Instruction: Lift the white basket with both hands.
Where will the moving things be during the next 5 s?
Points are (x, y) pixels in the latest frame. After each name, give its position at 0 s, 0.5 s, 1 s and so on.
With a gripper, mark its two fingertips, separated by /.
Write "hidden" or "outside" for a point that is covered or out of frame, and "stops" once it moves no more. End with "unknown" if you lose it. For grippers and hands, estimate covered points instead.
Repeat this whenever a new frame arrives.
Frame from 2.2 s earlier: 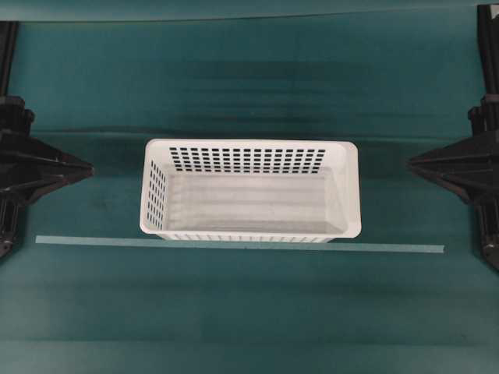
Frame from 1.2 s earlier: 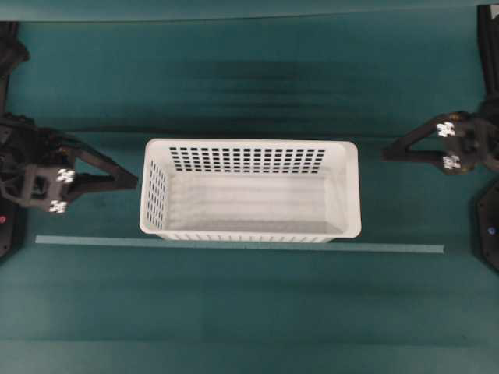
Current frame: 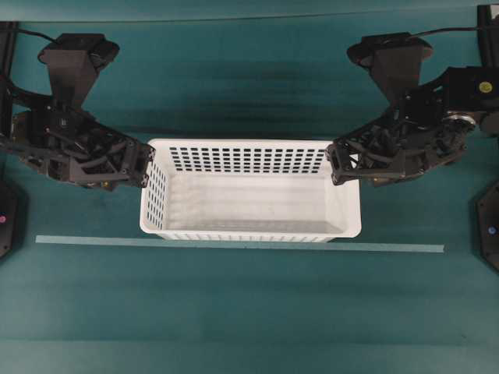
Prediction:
white plastic basket: (250, 190) (250, 190) (250, 190) (250, 190) (250, 190) (250, 190) (250, 190) (250, 191) (250, 188) (254, 173) (261, 147)
robot's left gripper: (142, 177)/(142, 177) (146, 179)/(157, 180) (136, 183)/(182, 185) (129, 188)/(178, 190) (137, 197)/(184, 198) (141, 197)/(187, 198) (166, 198)/(169, 198) (168, 199)/(170, 199) (168, 200)/(170, 200) (153, 186)/(154, 186) (144, 163)/(145, 163)
robot's right gripper: (358, 177)/(362, 176) (329, 185)/(381, 177) (328, 186)/(381, 183) (314, 190)/(364, 190) (305, 200)/(352, 201) (304, 200)/(351, 202) (325, 203)/(336, 204) (325, 202)/(335, 203) (325, 201)/(335, 201) (336, 184)/(347, 185) (356, 162)/(368, 163)

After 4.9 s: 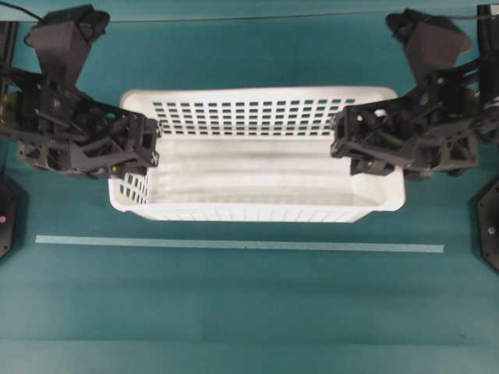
white plastic basket: (258, 154) (268, 124) (273, 98) (270, 83) (268, 77) (268, 77) (270, 84) (266, 114) (259, 143) (253, 165) (251, 181)
robot's left gripper: (146, 169)/(147, 169) (139, 142)/(141, 143) (130, 121)/(132, 121) (113, 100)/(116, 100) (117, 101)/(119, 101) (117, 101)/(119, 102) (123, 108)/(125, 108) (133, 135)/(135, 136) (149, 161)/(151, 162) (153, 182)/(154, 183) (158, 194)/(160, 195)
robot's right gripper: (349, 167)/(361, 168) (372, 142)/(385, 144) (388, 116)/(403, 117) (384, 97)/(399, 99) (390, 98)/(406, 99) (390, 98)/(406, 99) (391, 107)/(407, 107) (377, 134)/(391, 133) (358, 164)/(371, 163) (344, 184)/(356, 183) (339, 199)/(350, 198)

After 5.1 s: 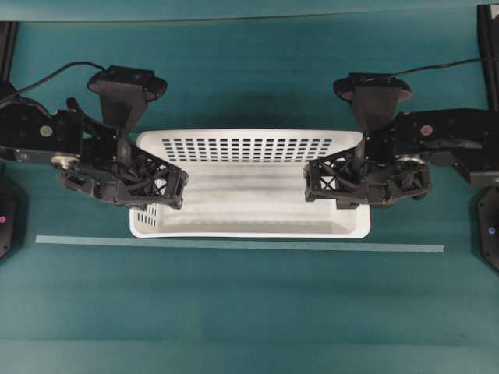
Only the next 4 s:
white plastic basket: (250, 184) (248, 193) (250, 195) (250, 192) stops
robot's left gripper: (159, 197)/(160, 197) (158, 204)/(159, 204) (161, 202)/(163, 203) (163, 202)/(164, 202) (163, 202)/(165, 202) (171, 202)/(172, 202) (152, 199)/(198, 210) (151, 197)/(198, 208) (132, 184)/(178, 193)
robot's right gripper: (338, 201)/(349, 200) (333, 212)/(344, 212) (332, 213)/(343, 213) (332, 209)/(342, 208) (331, 210)/(341, 210) (320, 212)/(349, 209) (309, 212)/(355, 207) (310, 208)/(357, 203) (318, 189)/(367, 187)

